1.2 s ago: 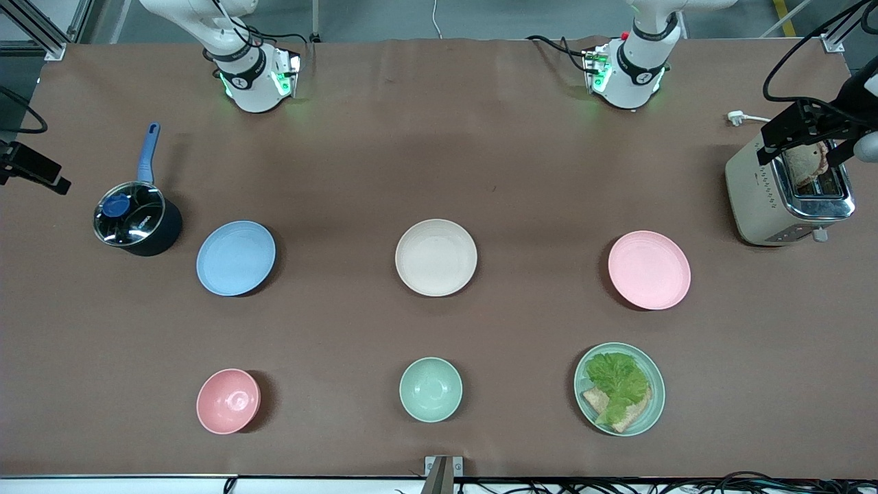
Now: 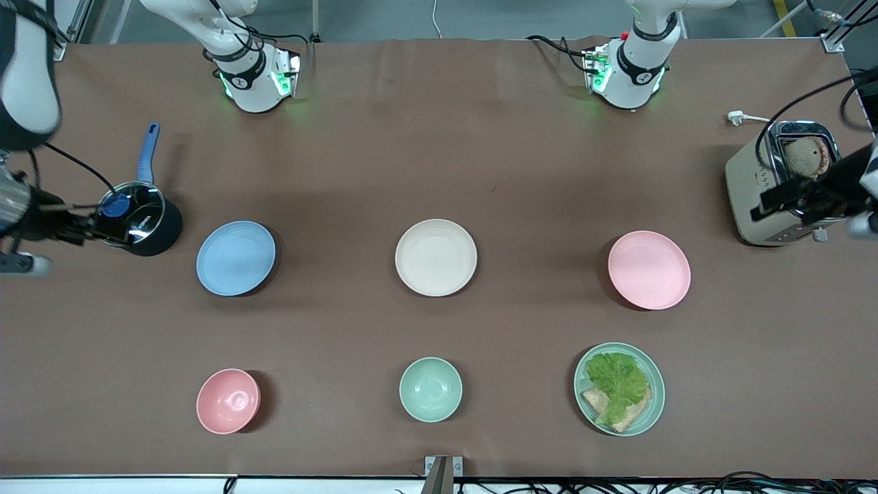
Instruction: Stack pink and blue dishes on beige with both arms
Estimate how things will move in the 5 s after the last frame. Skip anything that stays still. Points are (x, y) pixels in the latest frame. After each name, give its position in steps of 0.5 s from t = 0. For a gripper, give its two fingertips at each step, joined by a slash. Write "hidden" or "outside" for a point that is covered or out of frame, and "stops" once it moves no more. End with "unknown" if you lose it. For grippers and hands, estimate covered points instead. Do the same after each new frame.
blue plate: (236, 258) (236, 258) (236, 258) (236, 258) (241, 260) (211, 267) (212, 271) (269, 264) (340, 256) (405, 250) (436, 251)
pink plate: (649, 269) (649, 269) (649, 269) (646, 269) (640, 276) (556, 258) (482, 256) (450, 256) (435, 255) stops
robot's left gripper: (755, 216)/(801, 220) (709, 261)/(746, 263) (674, 277)/(706, 279) (671, 279)/(688, 280) (682, 281)/(684, 281) (598, 263)/(600, 263) (515, 255)/(516, 255) (477, 243)/(479, 243) (467, 255)/(489, 253) (553, 272)/(596, 264) (660, 257)/(711, 251)
robot's right gripper: (84, 241)/(130, 242) (142, 268)/(176, 264) (184, 272)/(209, 268) (197, 267)/(213, 264) (208, 263)/(210, 263) (176, 268)/(178, 267) (166, 268)/(168, 268) (230, 256)/(233, 257) (293, 249)/(295, 249) (372, 239)/(374, 239) (398, 240)/(400, 241)

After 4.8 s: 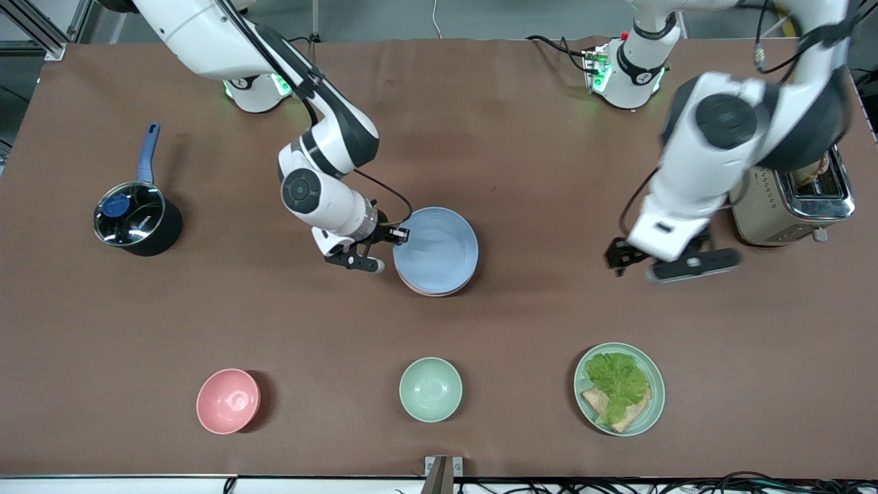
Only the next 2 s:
robot's left gripper: (619, 272)/(666, 263) (740, 199)/(801, 199) (795, 148)/(863, 151) (805, 162)/(875, 164) (792, 161)/(858, 162)
robot's right gripper: (398, 240)/(400, 241) (395, 242)/(401, 243) (357, 248)/(388, 253) (183, 234)/(226, 246) (48, 196)/(98, 210)

